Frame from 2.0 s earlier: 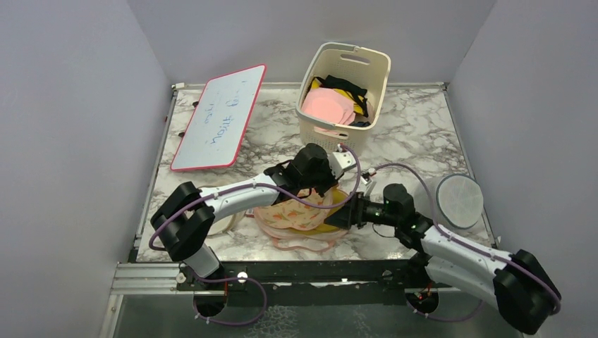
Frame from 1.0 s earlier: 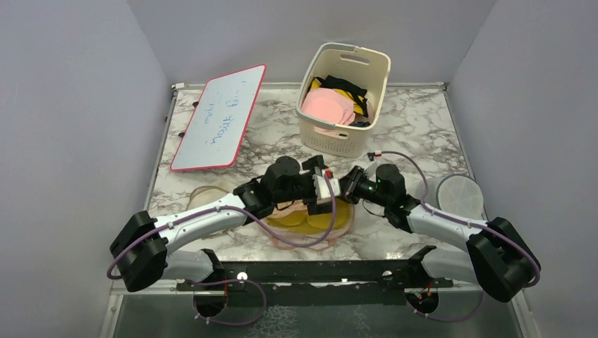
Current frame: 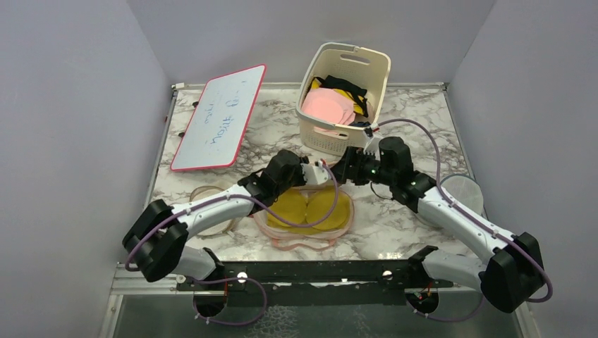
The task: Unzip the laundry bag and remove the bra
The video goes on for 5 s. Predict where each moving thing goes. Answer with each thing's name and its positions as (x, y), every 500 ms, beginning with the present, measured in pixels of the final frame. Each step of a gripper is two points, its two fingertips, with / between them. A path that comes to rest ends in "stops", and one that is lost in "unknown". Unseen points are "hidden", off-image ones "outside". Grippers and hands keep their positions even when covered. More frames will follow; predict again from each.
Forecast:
peach floral laundry bag: (305, 209) (304, 194) stops
yellow bra: (307, 208) (305, 205) (305, 205) (305, 205) (306, 204) (306, 203) (306, 202) (306, 201) (310, 216) (334, 180) (345, 129)
robot's left gripper: (296, 162)/(298, 167) (277, 135)/(293, 156) (248, 117)/(279, 132) (239, 119)/(272, 129) stops
robot's right gripper: (325, 174)/(339, 174) (331, 184)/(346, 178) (310, 219)/(323, 203) (295, 237)/(296, 214) (282, 232)/(279, 221) (277, 231)/(276, 219) (278, 224)/(278, 222) (283, 215)/(283, 214) (307, 193)/(308, 192) (330, 158)/(331, 157) (345, 100)/(347, 100)

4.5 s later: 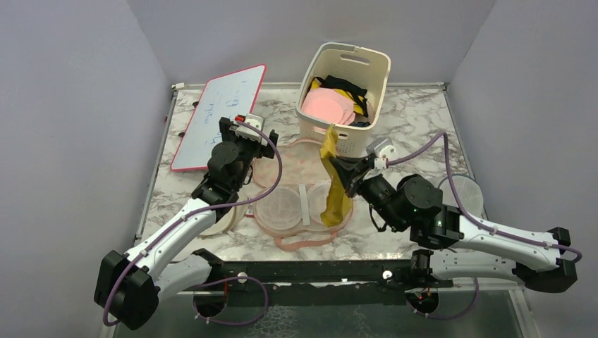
yellow bra: (335, 180) (345, 129) (352, 87) (348, 85) (345, 98) stops
robot's left gripper: (241, 119)/(273, 129) (241, 119)/(273, 130) (242, 122)/(274, 132) (244, 124)/(275, 134) (244, 125)/(275, 135) (245, 127)/(275, 137) (254, 126)/(283, 139) (263, 129)/(290, 144) (264, 129)/(291, 144) (266, 130)/(292, 145) (285, 141)/(301, 168)
robot's right gripper: (330, 157)/(331, 156) (346, 99)/(347, 98) (338, 60)/(339, 60) (333, 65)/(333, 65) (318, 77)/(337, 68) (316, 99)/(343, 88) (328, 184)/(348, 177) (325, 164)/(344, 162) (329, 156)/(340, 156) (329, 154)/(330, 154) (324, 162)/(325, 161)

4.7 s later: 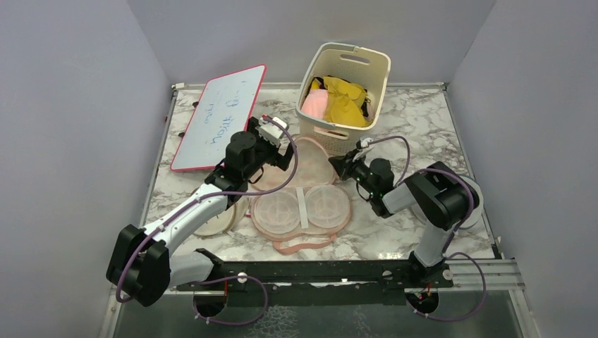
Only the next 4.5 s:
peach floral laundry bag: (301, 193) (301, 199) (302, 204) (303, 202) (306, 200) (309, 205) (311, 210) stops
robot's left gripper: (270, 130)/(295, 147) (287, 139)/(299, 168) (299, 138)/(299, 163) (295, 147)/(295, 151) (314, 158)/(314, 159) (315, 185)/(316, 186) (328, 212)/(329, 214) (323, 223)/(329, 228) (322, 207)/(337, 224) (261, 143)/(292, 154)
robot's right gripper: (329, 158)/(329, 158) (323, 166)/(323, 165) (321, 168)/(322, 167) (322, 166)/(322, 165) (328, 149)/(342, 139) (359, 148)/(378, 144) (360, 153)/(379, 148) (361, 154)/(380, 148) (356, 152)/(382, 145) (373, 141)/(403, 136)

